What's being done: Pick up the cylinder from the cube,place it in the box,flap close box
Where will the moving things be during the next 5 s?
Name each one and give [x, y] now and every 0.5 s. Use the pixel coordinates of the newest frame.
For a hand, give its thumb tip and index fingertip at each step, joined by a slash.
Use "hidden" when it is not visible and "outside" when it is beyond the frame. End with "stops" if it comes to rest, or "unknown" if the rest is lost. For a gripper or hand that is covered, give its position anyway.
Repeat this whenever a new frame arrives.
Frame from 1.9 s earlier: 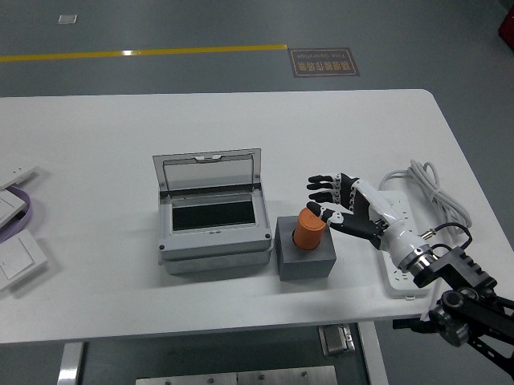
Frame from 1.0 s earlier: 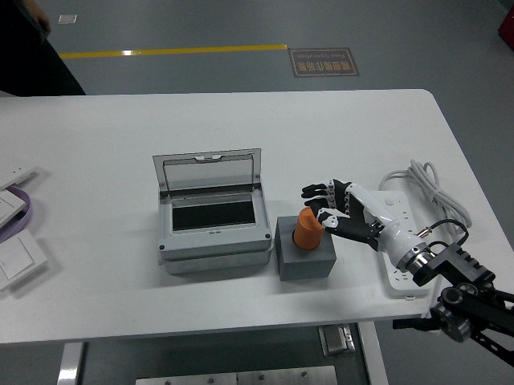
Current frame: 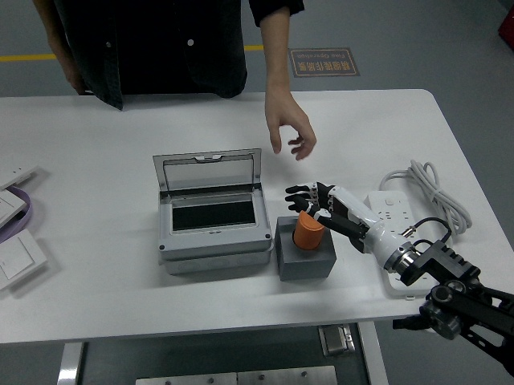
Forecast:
orange cylinder: [309, 229] [312, 230] [310, 207] [310, 207] [310, 207] [310, 207] [310, 207] [316, 197] [294, 165] [261, 174] [234, 192]
gray cube with round socket: [305, 248] [307, 250] [308, 226] stops
black and white robot hand: [295, 198]/[286, 190] [305, 189]/[301, 174] [305, 182]/[304, 166] [289, 185]/[291, 164] [285, 199]/[286, 177] [285, 204]/[285, 178] [292, 202]/[287, 179] [300, 186]/[293, 175] [276, 150]/[270, 142] [233, 162]/[225, 157] [200, 191]/[191, 187]
human hand on the left: [88, 91]/[84, 100] [141, 48]/[143, 55] [143, 53]/[145, 59] [140, 66]/[141, 72] [141, 94]/[133, 105] [149, 94]/[143, 106] [173, 107]/[168, 125] [184, 136]/[186, 159] [196, 143]/[198, 165] [201, 141]/[201, 163] [203, 137]/[201, 160]
human hand on the right: [277, 152]/[298, 159] [272, 228]/[331, 231] [275, 204]/[328, 201] [269, 156]/[304, 160] [259, 105]/[275, 115] [253, 118]/[262, 134] [223, 139]/[227, 152] [218, 144]/[226, 174] [227, 142]/[235, 178] [228, 138]/[236, 174] [226, 135]/[235, 170]

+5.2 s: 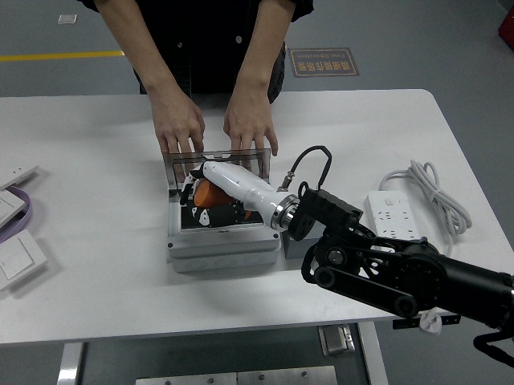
orange cylinder: [226, 198] [228, 201] [230, 204] [225, 212] [219, 214] stops
transparent hinged box lid: [218, 170] [218, 170] [218, 170] [218, 170] [218, 170] [217, 171] [217, 173] [218, 187] [219, 192] [222, 209] [222, 209]
black and white robot hand: [190, 204]/[181, 199] [197, 215]/[189, 205] [202, 219]/[186, 197] [192, 211]/[179, 182] [181, 182]/[176, 151] [185, 162]/[181, 136] [197, 173]/[192, 148] [206, 199]/[202, 176] [205, 201]/[201, 177] [204, 207]/[201, 185] [216, 213]/[213, 196]
human hand on the left: [203, 135]/[202, 159] [202, 136]/[200, 158] [201, 136]/[198, 157] [200, 138]/[198, 156] [196, 146]/[185, 172] [190, 154]/[166, 197] [190, 157]/[166, 197] [188, 159]/[166, 196] [186, 160]/[166, 194] [174, 144]/[162, 174] [152, 101]/[150, 117]
human hand on the right: [226, 135]/[235, 168] [226, 135]/[235, 168] [226, 134]/[236, 168] [227, 137]/[237, 165] [233, 144]/[252, 171] [242, 147]/[273, 190] [242, 148]/[273, 190] [243, 155]/[278, 186] [244, 155]/[279, 183] [245, 146]/[271, 167] [190, 104]/[189, 119]

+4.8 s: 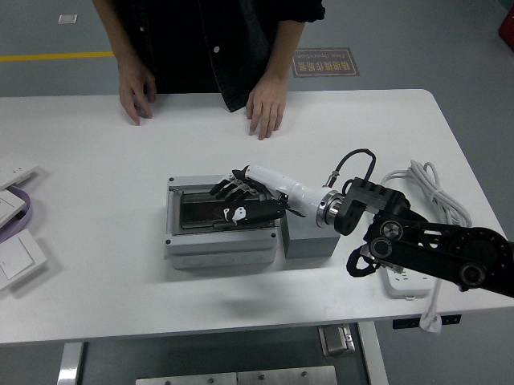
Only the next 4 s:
black and white robot hand: [213, 211]/[210, 192] [220, 217]/[218, 201] [226, 210]/[223, 194] [255, 156]/[253, 143] [334, 69]/[334, 59] [376, 70]/[380, 61] [383, 83]/[386, 75] [390, 91]/[393, 84] [394, 88]/[392, 86]
human hand on the right: [249, 118]/[251, 134] [101, 84]/[97, 96] outside outside outside outside outside outside outside

